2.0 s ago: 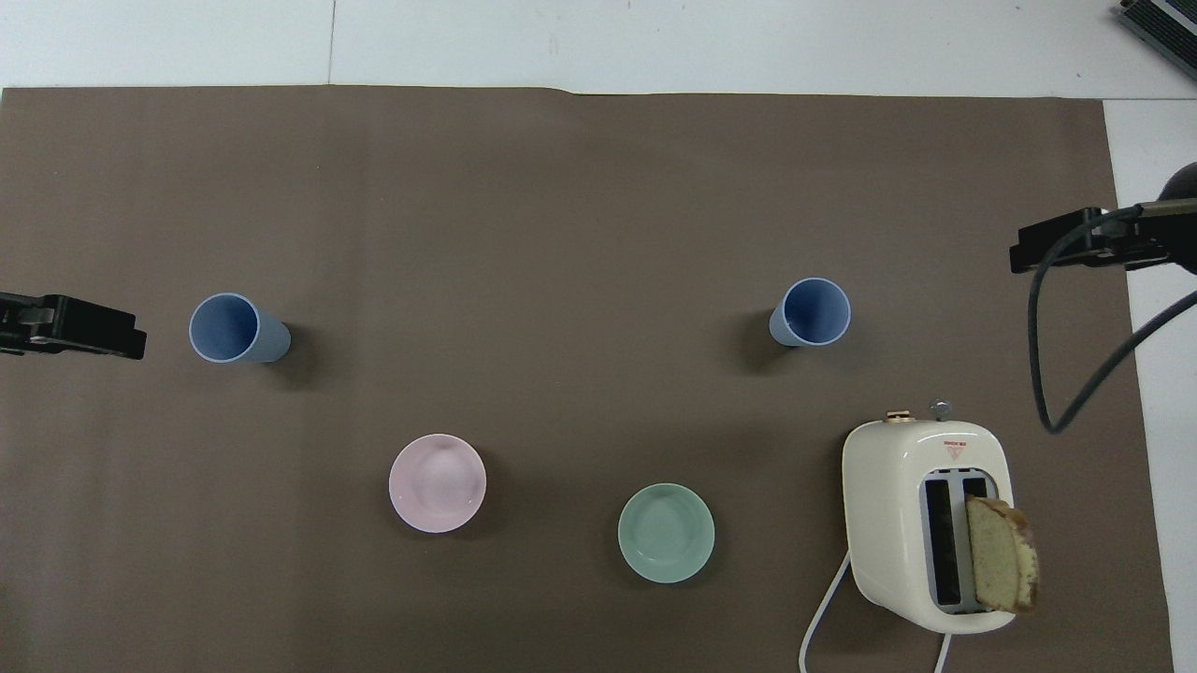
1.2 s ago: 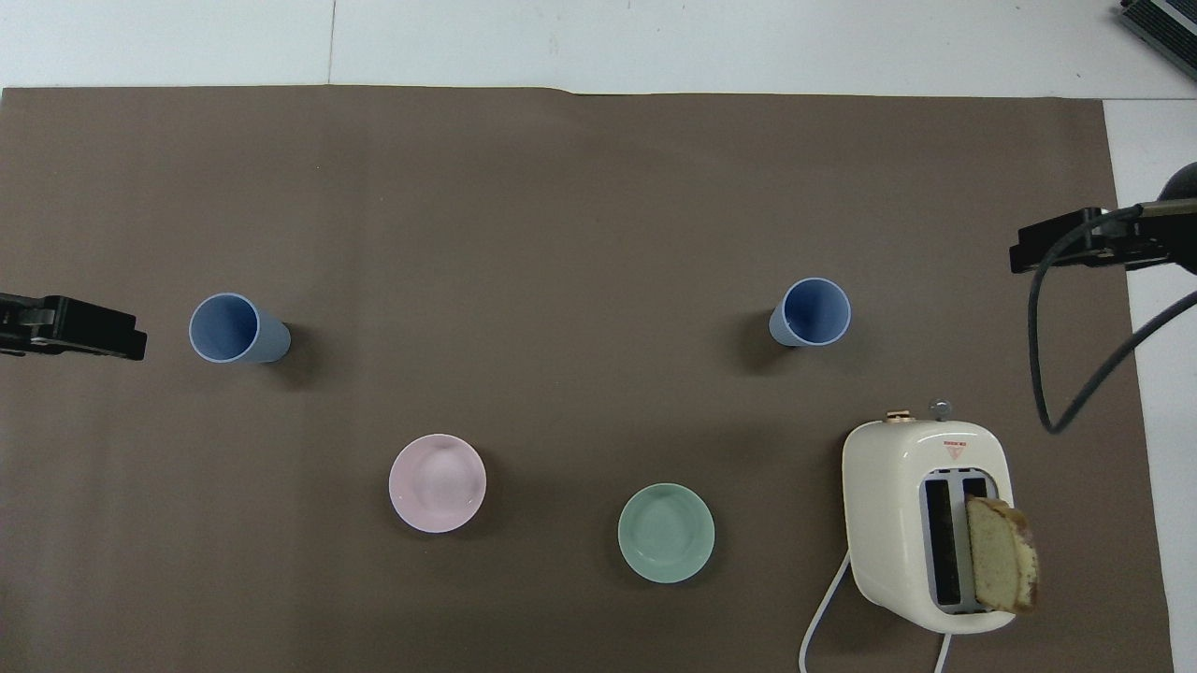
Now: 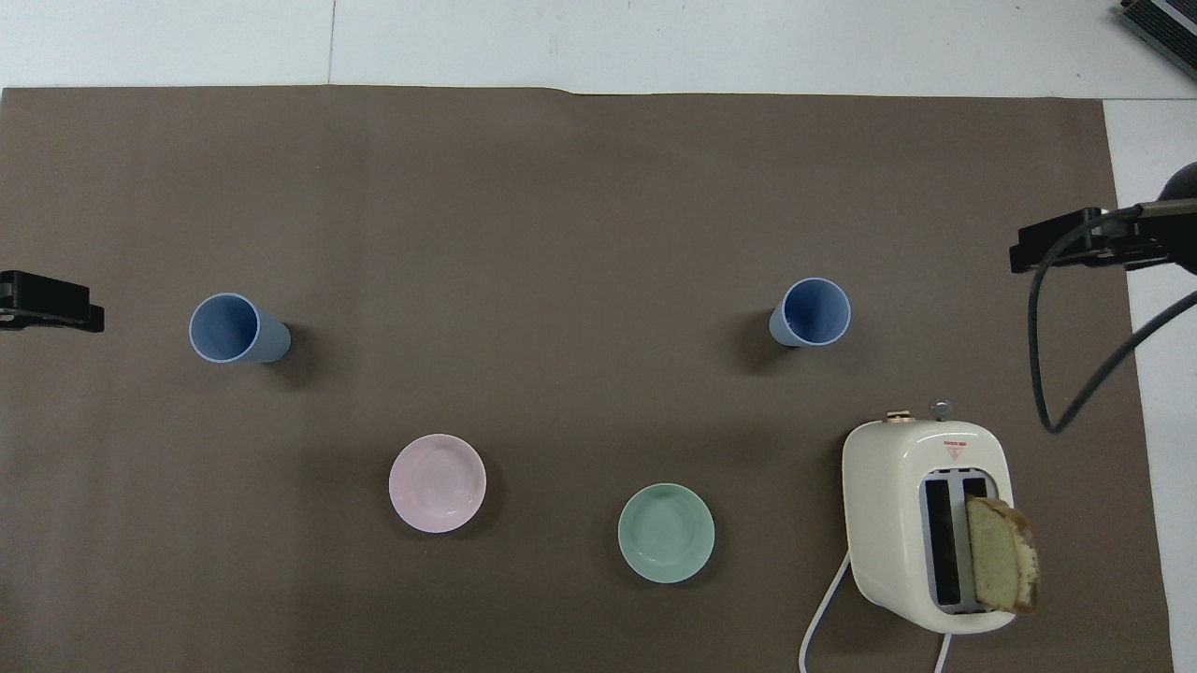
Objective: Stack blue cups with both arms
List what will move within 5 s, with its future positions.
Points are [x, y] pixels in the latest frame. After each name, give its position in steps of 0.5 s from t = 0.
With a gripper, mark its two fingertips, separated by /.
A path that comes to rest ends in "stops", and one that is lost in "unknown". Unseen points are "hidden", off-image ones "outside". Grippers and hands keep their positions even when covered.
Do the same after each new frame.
blue cup: [237, 331] [237, 331] [237, 331] [237, 330] [254, 302] [297, 260] [449, 262] [535, 286] [563, 315] [568, 331] [565, 331]
robot's left gripper: [114, 309]/[18, 330] [155, 315]/[77, 344] [206, 308]/[139, 340] [221, 321]/[182, 339] [194, 315]/[191, 316] [225, 267]/[221, 269] [417, 273]/[413, 275] [521, 305]/[518, 307] [532, 326]/[529, 327] [541, 321]/[517, 333] [484, 279]/[415, 305]
robot's right gripper: [1128, 257]/[1020, 260] [1128, 257]/[1020, 260] [1128, 257]/[1020, 260] [1128, 257]/[1020, 260] [1128, 257]/[1020, 260] [1128, 257]/[1020, 260] [1128, 257]/[1020, 260] [1128, 257]/[1020, 260] [1128, 257]/[1020, 260] [1128, 257]/[1020, 260] [1075, 256]/[974, 261]

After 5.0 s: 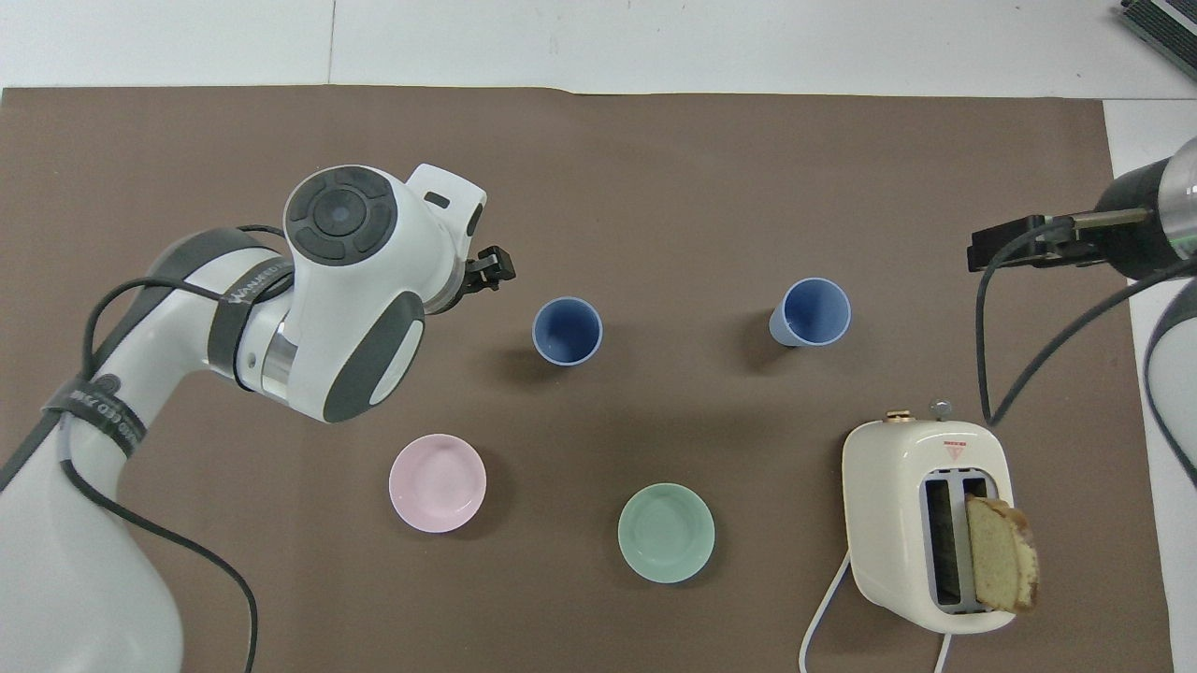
blue cup: [810, 312] [810, 312] [810, 312] [810, 312] [810, 312] [813, 307] [793, 282] [664, 279] [570, 292] [565, 307] [566, 314]
robot's left gripper: [492, 281]/[424, 307] [369, 283]/[287, 291] [268, 302]/[175, 297] [214, 296]/[118, 296] [145, 302]/[45, 297] [154, 310]/[53, 302] [132, 315]/[27, 307] [119, 326]/[12, 319] [101, 316]/outside stops
robot's right gripper: [1081, 254]/[979, 259] [985, 276]/[901, 281] [907, 276]/[836, 283] [886, 302]/[820, 308] [863, 305]/[828, 314] [844, 304]/[841, 304] [811, 273]/[807, 274] [698, 279]/[693, 279] [618, 300]/[613, 300] [608, 311]/[604, 311] [606, 315]/[602, 315]

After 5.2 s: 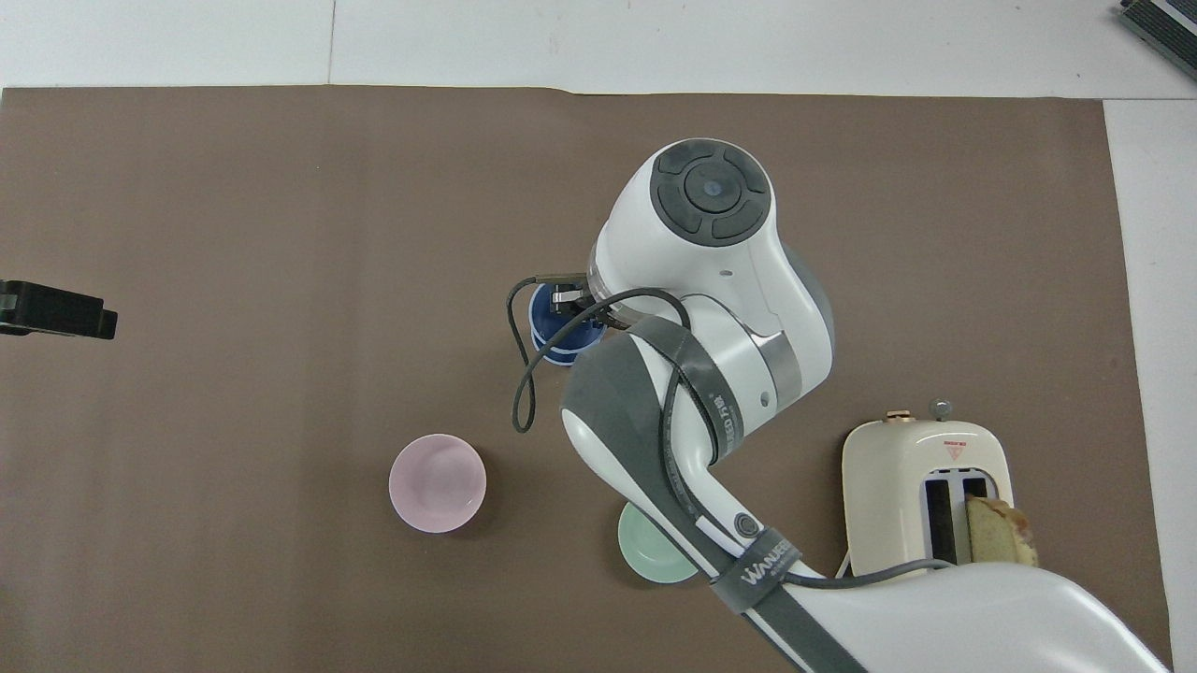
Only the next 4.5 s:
robot's right gripper: [607, 319]/[603, 319] [606, 322]/[602, 321] [610, 320]/[597, 319] [629, 314]/[585, 312] [739, 262]/[660, 254] [909, 232]/[820, 234] [1051, 241]/[954, 247] [1122, 246]/[1018, 252] [1151, 243]/[1042, 250] [1153, 243]/[1043, 250]

